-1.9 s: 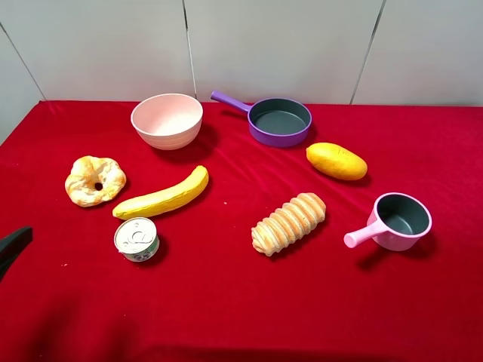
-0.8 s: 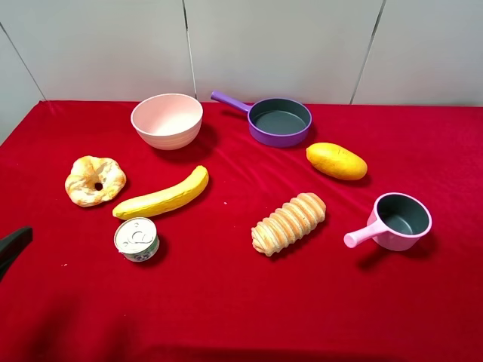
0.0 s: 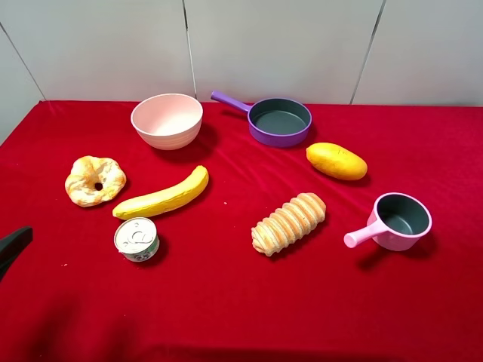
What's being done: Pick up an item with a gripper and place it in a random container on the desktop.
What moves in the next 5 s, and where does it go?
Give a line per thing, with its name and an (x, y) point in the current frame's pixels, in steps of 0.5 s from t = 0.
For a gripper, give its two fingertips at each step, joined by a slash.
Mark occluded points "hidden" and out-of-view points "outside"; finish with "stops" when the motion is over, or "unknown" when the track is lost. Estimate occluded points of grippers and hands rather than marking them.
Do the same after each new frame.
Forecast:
right gripper: outside outside outside outside outside outside outside (342, 125)/(336, 117) (340, 145)/(334, 136) (336, 165)/(334, 150) (329, 176)/(333, 156)

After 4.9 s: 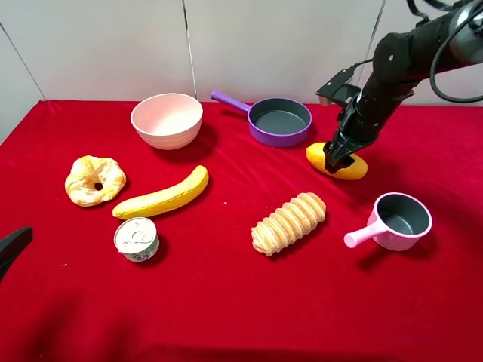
yellow mango: (337, 161) (337, 161) (337, 162) (337, 162) (338, 159) (336, 130) (332, 103) (319, 83) (303, 71) (288, 77) (283, 93)
right gripper: (331, 173)/(334, 155) (325, 182)/(332, 161) (325, 181)/(332, 161) (325, 180)/(332, 161) (325, 177)/(333, 158) (324, 149)/(331, 131) (318, 123)/(325, 105) (304, 102)/(311, 86) (285, 89)/(294, 74) (268, 94)/(279, 79) (262, 110)/(274, 96)

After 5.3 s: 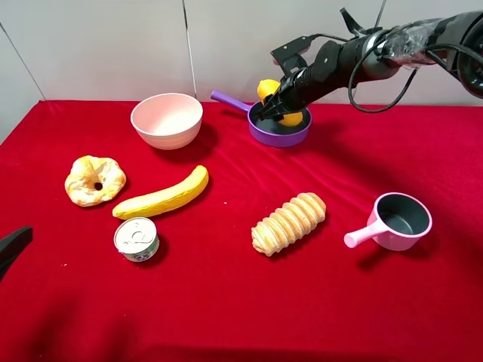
yellow mango: (280, 103) (280, 106) (280, 110) (279, 115) stops
right gripper: (259, 118)/(271, 105) (259, 122)/(271, 108) (259, 125)/(271, 111) (260, 127)/(271, 112) (261, 125)/(269, 109) (275, 113)/(274, 102) (304, 127)/(298, 117) (350, 163)/(342, 154) (407, 221)/(397, 210) (444, 278)/(435, 262) (448, 297)/(442, 279)

